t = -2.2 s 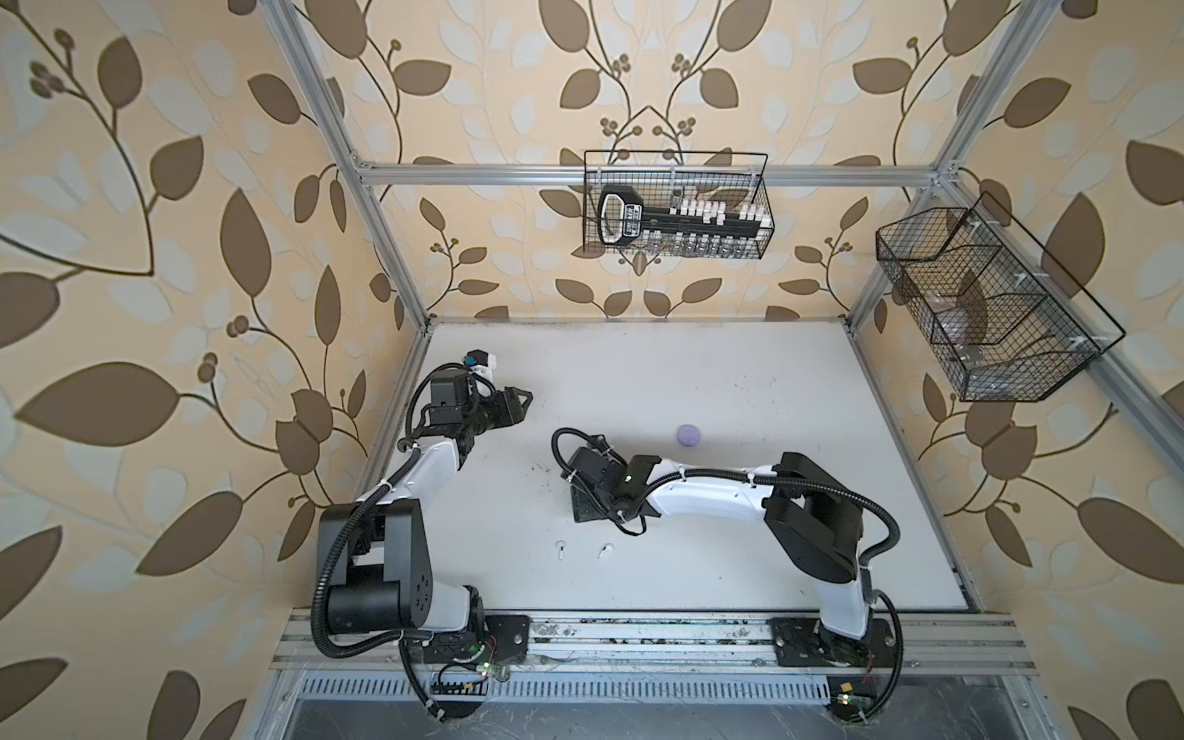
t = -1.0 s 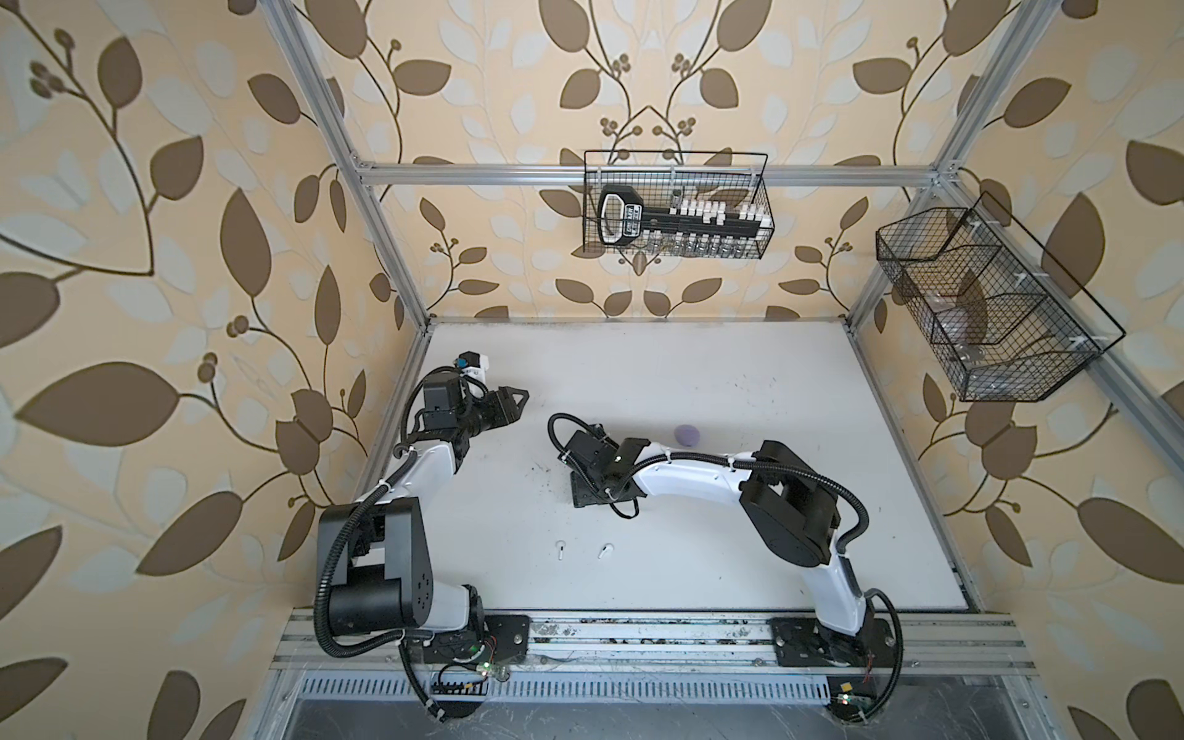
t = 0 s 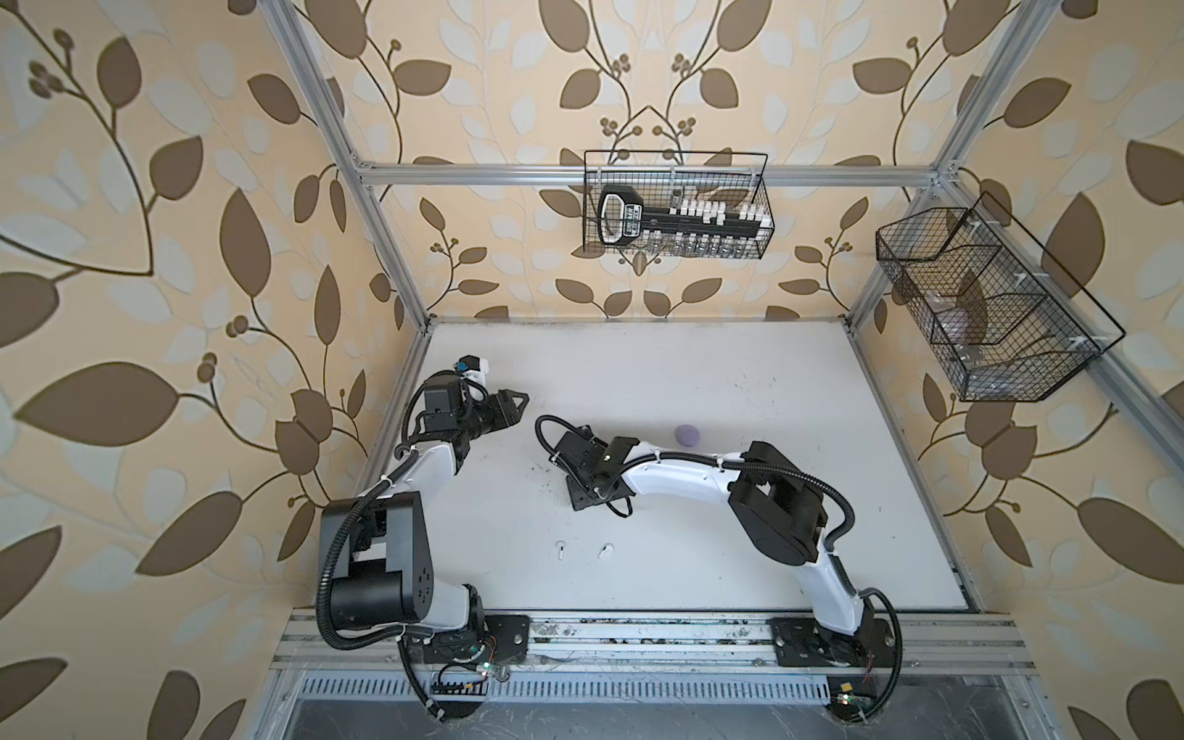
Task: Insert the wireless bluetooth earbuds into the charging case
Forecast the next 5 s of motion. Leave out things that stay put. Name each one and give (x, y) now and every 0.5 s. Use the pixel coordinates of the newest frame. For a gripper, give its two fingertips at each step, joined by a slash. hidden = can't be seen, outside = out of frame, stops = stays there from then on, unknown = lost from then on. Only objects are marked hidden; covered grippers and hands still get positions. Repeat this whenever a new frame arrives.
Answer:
left gripper: (529, 396)/(524, 407) (529, 396)/(524, 407) (530, 396)/(524, 407) (533, 396)/(528, 406) (557, 406)/(552, 415) (607, 431)/(604, 439) (638, 462)/(633, 470) (649, 488)/(644, 496) (648, 488)/(644, 499) stops
right gripper: (551, 461)/(581, 490) (544, 459)/(575, 487) (541, 463)/(573, 487) (552, 475)/(581, 497) (592, 493)/(616, 509) (646, 499)/(667, 499) (648, 507)/(668, 501) (646, 507)/(666, 498) (642, 509)/(662, 499) stops

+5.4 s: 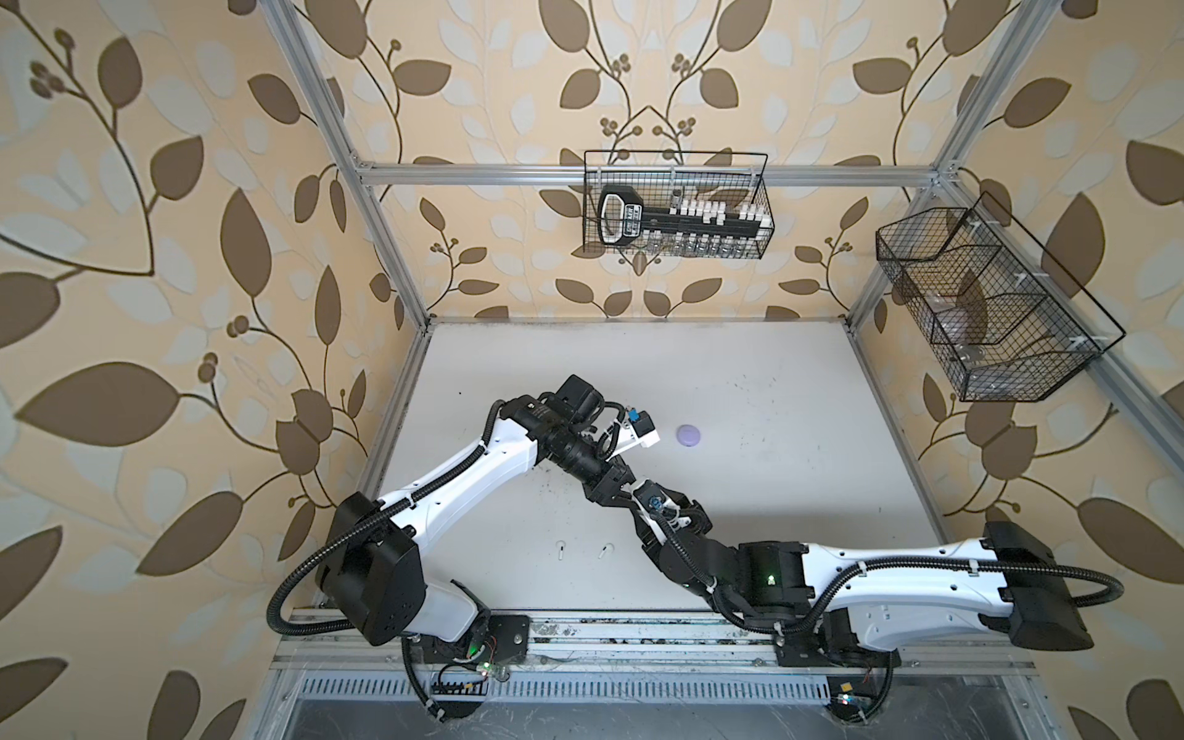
left gripper: (642, 488)/(635, 505) (642, 491)/(635, 504) (644, 494)/(637, 507) (649, 499)/(646, 511) (639, 490)/(640, 503) (623, 474)/(628, 487) (623, 480)/(628, 493) (625, 486)/(630, 498) (627, 490)/(630, 502) stops
right gripper: (633, 503)/(653, 490) (632, 505)/(655, 489) (635, 513)/(668, 483) (656, 515)/(691, 487) (669, 507)/(695, 501) (652, 511)/(673, 512) (642, 505)/(656, 513) (639, 502)/(650, 511) (637, 500)/(647, 509) (640, 494)/(649, 505) (645, 486)/(655, 498)

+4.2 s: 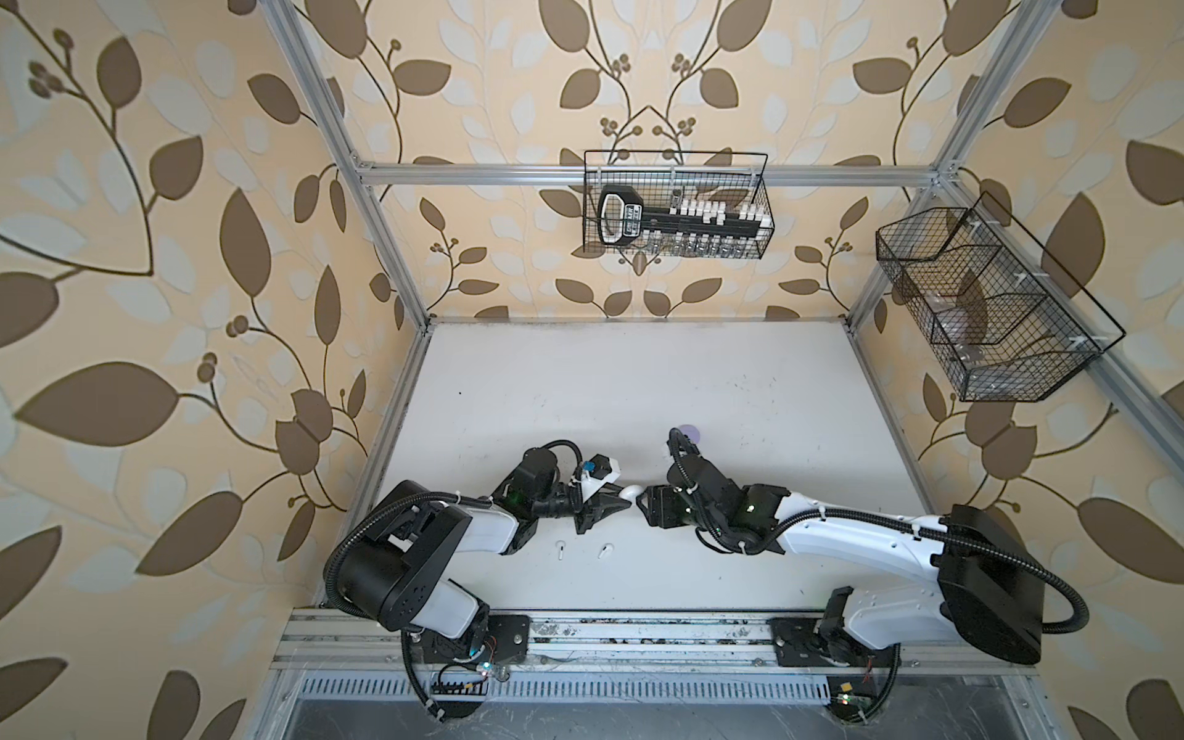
white charging case: (631, 494) (633, 498) (635, 502) (636, 502) (636, 501) (636, 502) (633, 498) (622, 470) (608, 450) stops
left gripper: (627, 492)/(631, 503) (629, 496)/(632, 509) (630, 500)/(634, 514) (631, 501)/(635, 516) (631, 501)/(635, 516) (631, 502)/(635, 517) (629, 498)/(633, 512) (616, 471)/(622, 484) (603, 451)/(610, 464) stops
right gripper: (636, 499)/(646, 509) (642, 491)/(652, 502) (647, 483)/(658, 495) (645, 497)/(656, 508) (642, 509)/(652, 517) (643, 505)/(652, 514) (643, 504)/(653, 515) (636, 524)/(647, 535) (609, 540)/(620, 550) (594, 539)/(606, 553) (585, 535)/(602, 553)

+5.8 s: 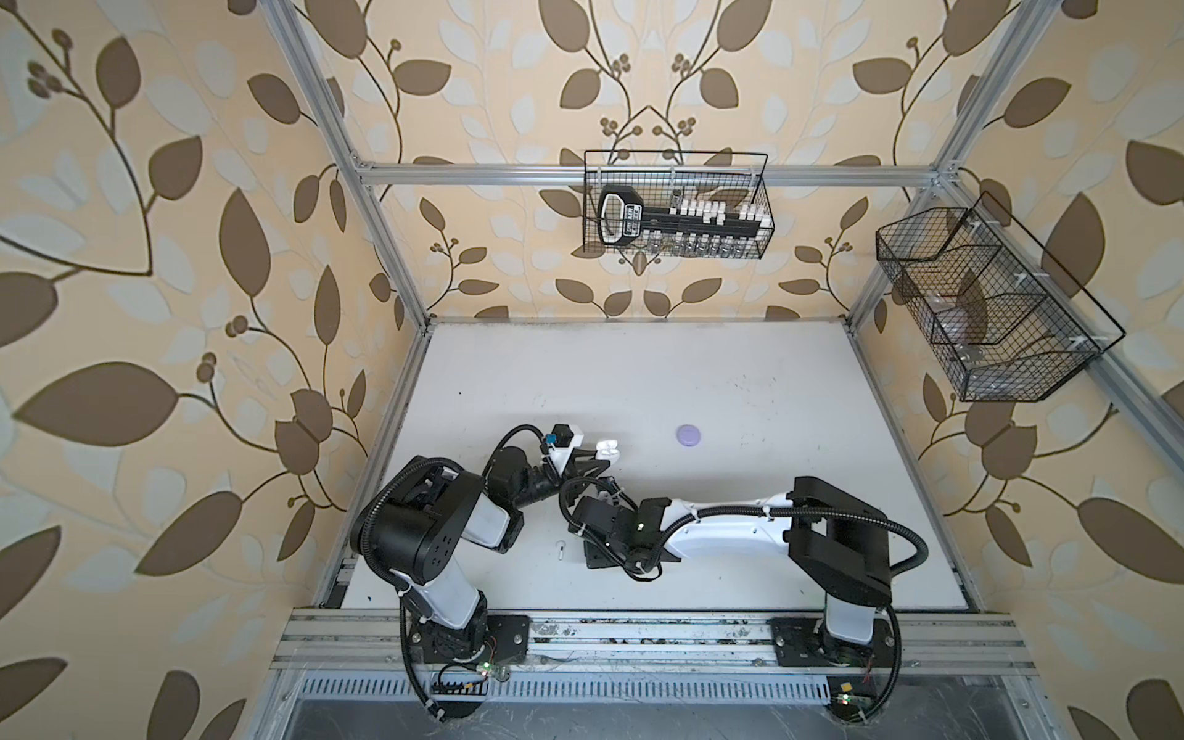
right gripper: (570, 527)/(596, 553) (563, 533)/(593, 556) (558, 535)/(591, 557) (555, 535)/(590, 557) (551, 535)/(588, 557) (548, 535)/(586, 557) (544, 535)/(585, 557) (544, 535)/(583, 555) (544, 535)/(583, 555) (564, 536)/(594, 555) (610, 517)/(623, 531)

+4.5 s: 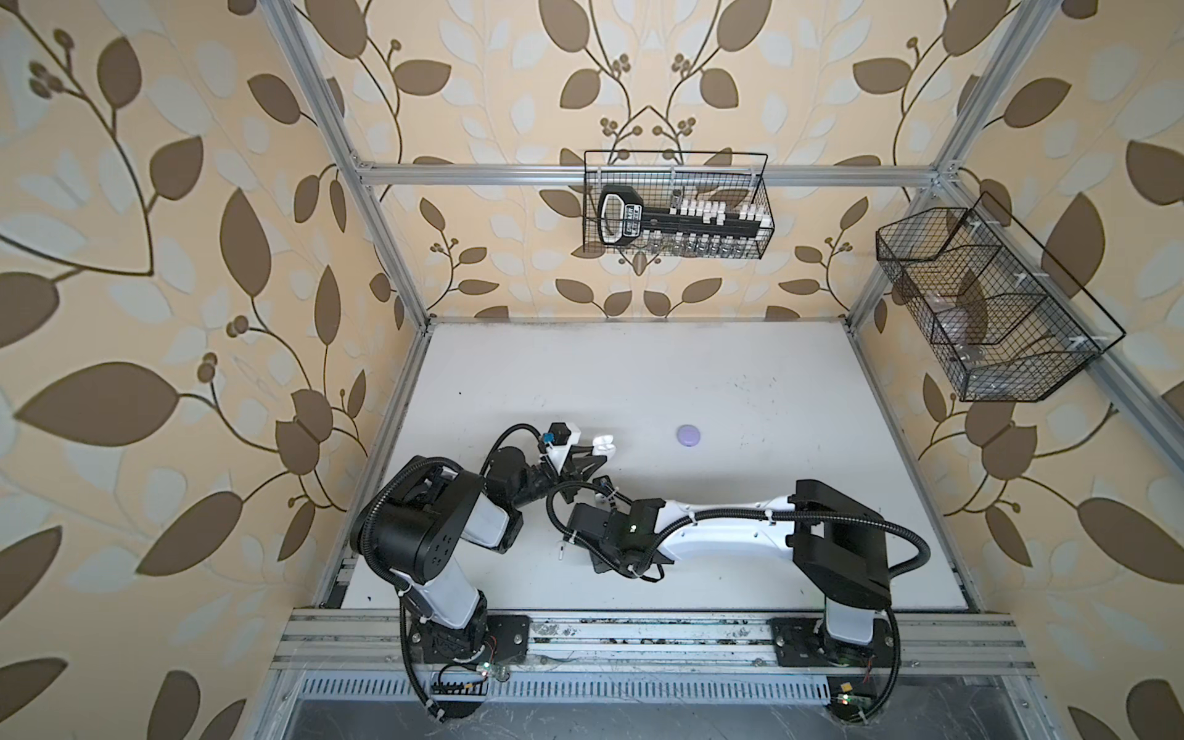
right gripper: (564, 536)/(594, 555) (610, 517)/(623, 531) (632, 462)/(634, 481) (615, 447)/(616, 464) stops

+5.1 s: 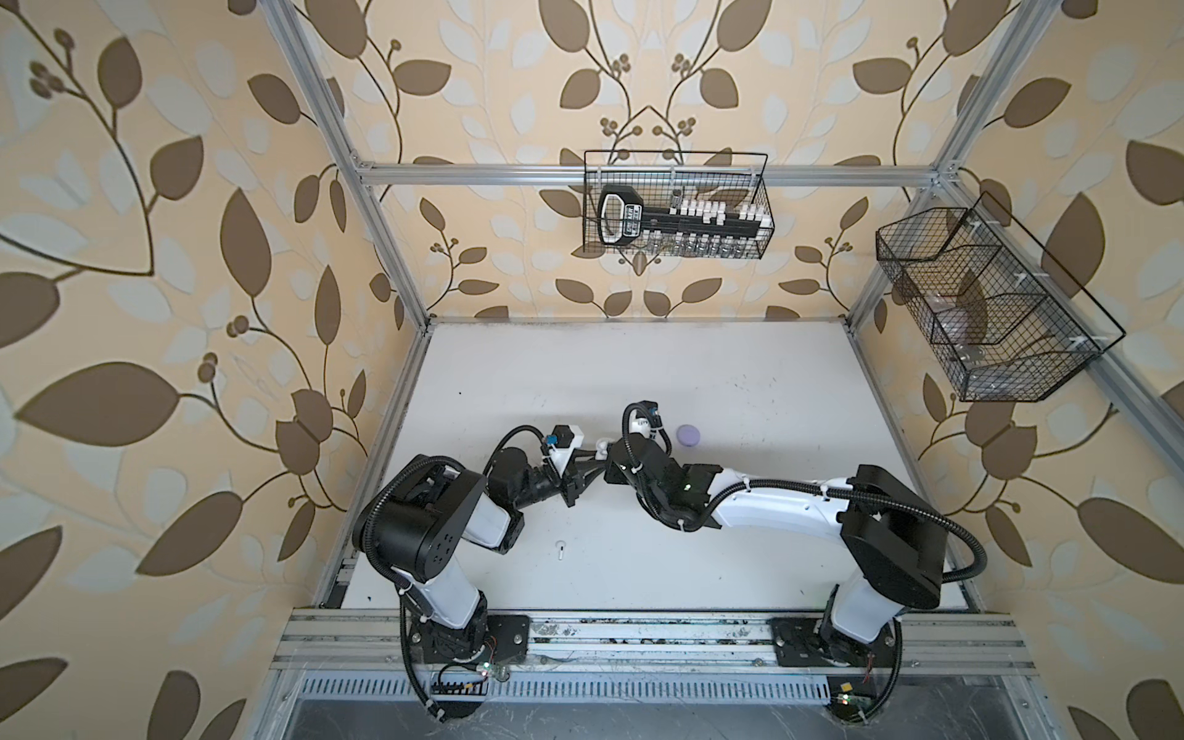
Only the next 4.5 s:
white charging case: (605, 450) (605, 450) (605, 450) (604, 448) (602, 445) (600, 442) (597, 438) (593, 435) stops
left gripper: (601, 451)/(609, 464) (601, 451)/(609, 464) (601, 451)/(609, 464) (600, 450)/(609, 463) (598, 447)/(607, 460) (595, 443)/(604, 456) (592, 441)/(601, 453) (588, 438)/(598, 449) stops
right gripper: (607, 448)/(607, 462) (605, 446)/(607, 466) (608, 446)/(611, 468) (609, 458)/(614, 479) (596, 487)/(604, 507) (582, 517)/(594, 535) (566, 530)/(582, 549) (548, 533)/(568, 556) (531, 535)/(556, 560) (525, 536)/(554, 559)

